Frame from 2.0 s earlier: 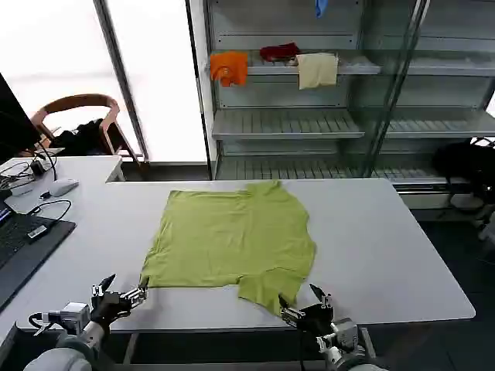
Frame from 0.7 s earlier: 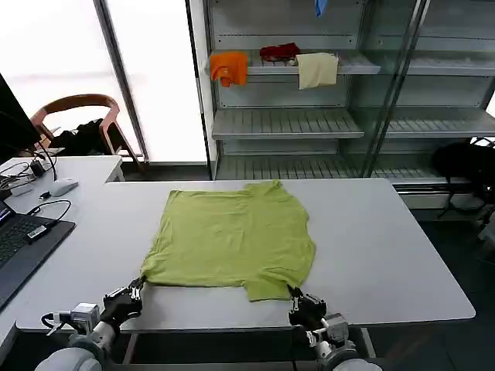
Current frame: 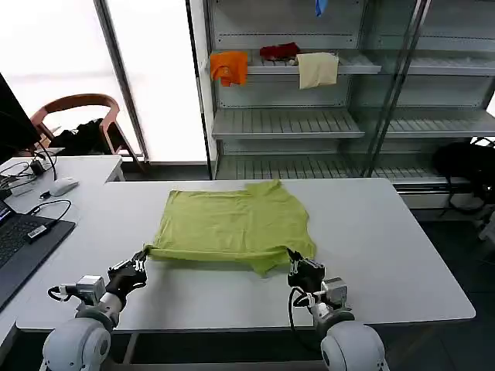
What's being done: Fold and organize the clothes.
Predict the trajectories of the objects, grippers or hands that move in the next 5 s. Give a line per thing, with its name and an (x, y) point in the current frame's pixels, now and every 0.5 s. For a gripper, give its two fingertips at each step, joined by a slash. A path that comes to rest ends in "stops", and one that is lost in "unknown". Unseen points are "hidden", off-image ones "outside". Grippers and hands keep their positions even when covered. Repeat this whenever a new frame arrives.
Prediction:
green T-shirt: (234, 227) (234, 225) (234, 223) (234, 222) (234, 221) (234, 221) (234, 221) (234, 225) (229, 247) (224, 258) (221, 264)
robot's left gripper: (147, 245)/(147, 245) (152, 235)/(152, 235) (143, 232)/(165, 232) (137, 226)/(164, 227) (143, 237)/(169, 238) (154, 243)/(164, 244) (163, 247)/(163, 247) (160, 247)/(160, 247) (145, 275)/(145, 275) (114, 296)/(146, 293) (108, 265)/(139, 264)
robot's right gripper: (285, 239)/(285, 239) (282, 224)/(282, 224) (273, 215)/(297, 210) (284, 205)/(308, 201) (295, 224)/(320, 220) (305, 241)/(305, 241) (305, 243)/(305, 243) (307, 247)/(307, 247) (304, 275)/(304, 275) (292, 289)/(320, 281) (284, 248)/(312, 241)

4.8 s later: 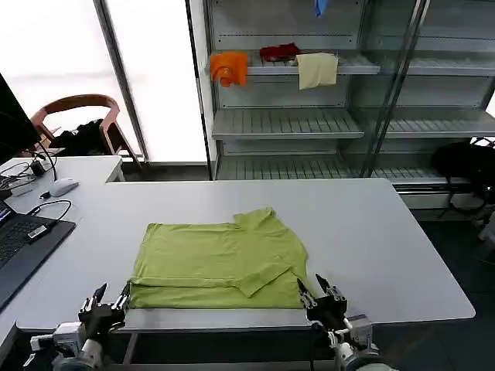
green T-shirt: (221, 264) (221, 264) (221, 264) (221, 264) (221, 263) (220, 262) (219, 260) (219, 263) (219, 272) (219, 276) (219, 277)
robot's left gripper: (102, 280)/(135, 278) (127, 237)/(155, 238) (137, 219)/(161, 222) (140, 219)/(164, 222) (154, 227)/(155, 227) (157, 227)/(157, 227) (153, 218)/(153, 218) (156, 228)/(156, 228) (150, 243)/(150, 243) (149, 255)/(150, 255) (131, 253)/(157, 258)
robot's right gripper: (289, 264)/(317, 257) (277, 222)/(302, 216) (270, 211)/(293, 206) (261, 208)/(283, 204) (265, 211)/(266, 211) (265, 212)/(265, 212) (268, 206)/(268, 206) (274, 214)/(274, 214) (277, 240)/(277, 240) (266, 258)/(292, 250) (278, 258)/(304, 250)

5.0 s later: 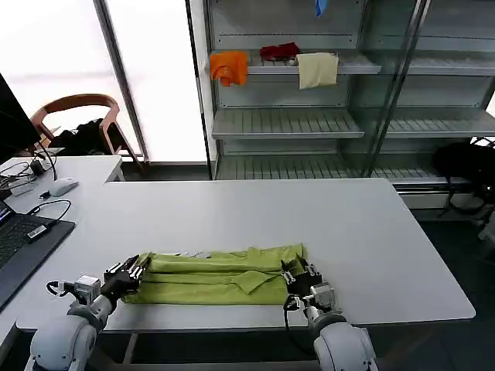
green T-shirt: (219, 277) (219, 277) (219, 277) (213, 276) (203, 275) (169, 270) (153, 267) (173, 268) (176, 271) stops
robot's left gripper: (131, 254)/(157, 259) (120, 254)/(148, 256) (130, 267)/(146, 266) (144, 272)/(144, 272) (128, 258)/(128, 258) (65, 229)/(65, 229) (127, 227)/(127, 227) (185, 238)/(185, 238) (193, 247)/(216, 254) (205, 257)/(231, 263) (214, 255)/(240, 260)
robot's right gripper: (277, 259)/(303, 250) (289, 236)/(316, 229) (289, 209)/(318, 204) (295, 205)/(324, 201) (299, 203)/(328, 199) (298, 206)/(325, 202) (300, 213)/(326, 210) (298, 211)/(325, 207) (292, 211)/(318, 206) stops

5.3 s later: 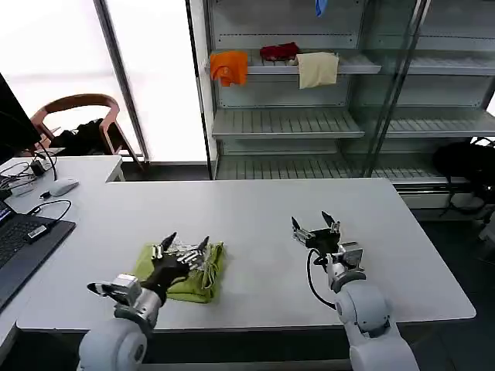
green T-shirt: (176, 271) (176, 271) (173, 270) (160, 266) (146, 261) (126, 255) (94, 246) (129, 253) (164, 260) (192, 265) (192, 265)
robot's left gripper: (178, 232)/(205, 235) (127, 246)/(154, 245) (130, 262)/(152, 260) (148, 263)/(148, 263) (140, 256)/(140, 256) (71, 218)/(71, 218) (95, 219)/(95, 219) (168, 236)/(168, 236) (196, 223)/(223, 237) (182, 210)/(211, 220) (150, 217)/(179, 222)
robot's right gripper: (292, 212)/(318, 207) (293, 214)/(320, 208) (293, 215)/(319, 209) (294, 214)/(320, 208) (297, 212)/(323, 207) (295, 214)/(321, 209) (306, 220)/(332, 216) (310, 225)/(337, 221) (295, 228)/(320, 223) (253, 240)/(278, 236) (221, 253)/(241, 253)

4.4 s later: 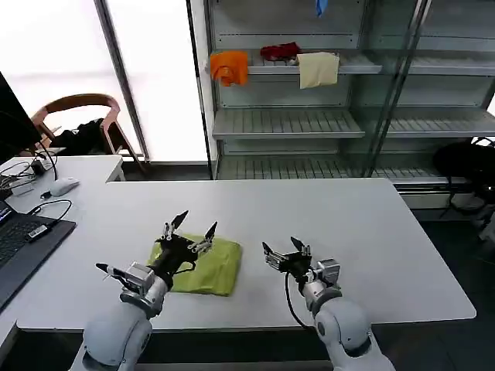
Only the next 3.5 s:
green T-shirt: (192, 265) (192, 265) (192, 265) (197, 264) (220, 261) (240, 257) stops
robot's left gripper: (189, 211)/(218, 223) (153, 216)/(183, 222) (139, 219)/(169, 223) (133, 223)/(163, 226) (132, 225)/(162, 228) (134, 226)/(163, 229) (121, 217)/(151, 218) (113, 222)/(141, 221)
robot's right gripper: (262, 238)/(287, 233) (223, 250)/(247, 249) (226, 259)/(226, 259) (233, 253)/(233, 253) (253, 243)/(253, 243) (266, 241)/(288, 245) (299, 225)/(325, 221) (336, 222)/(363, 215)

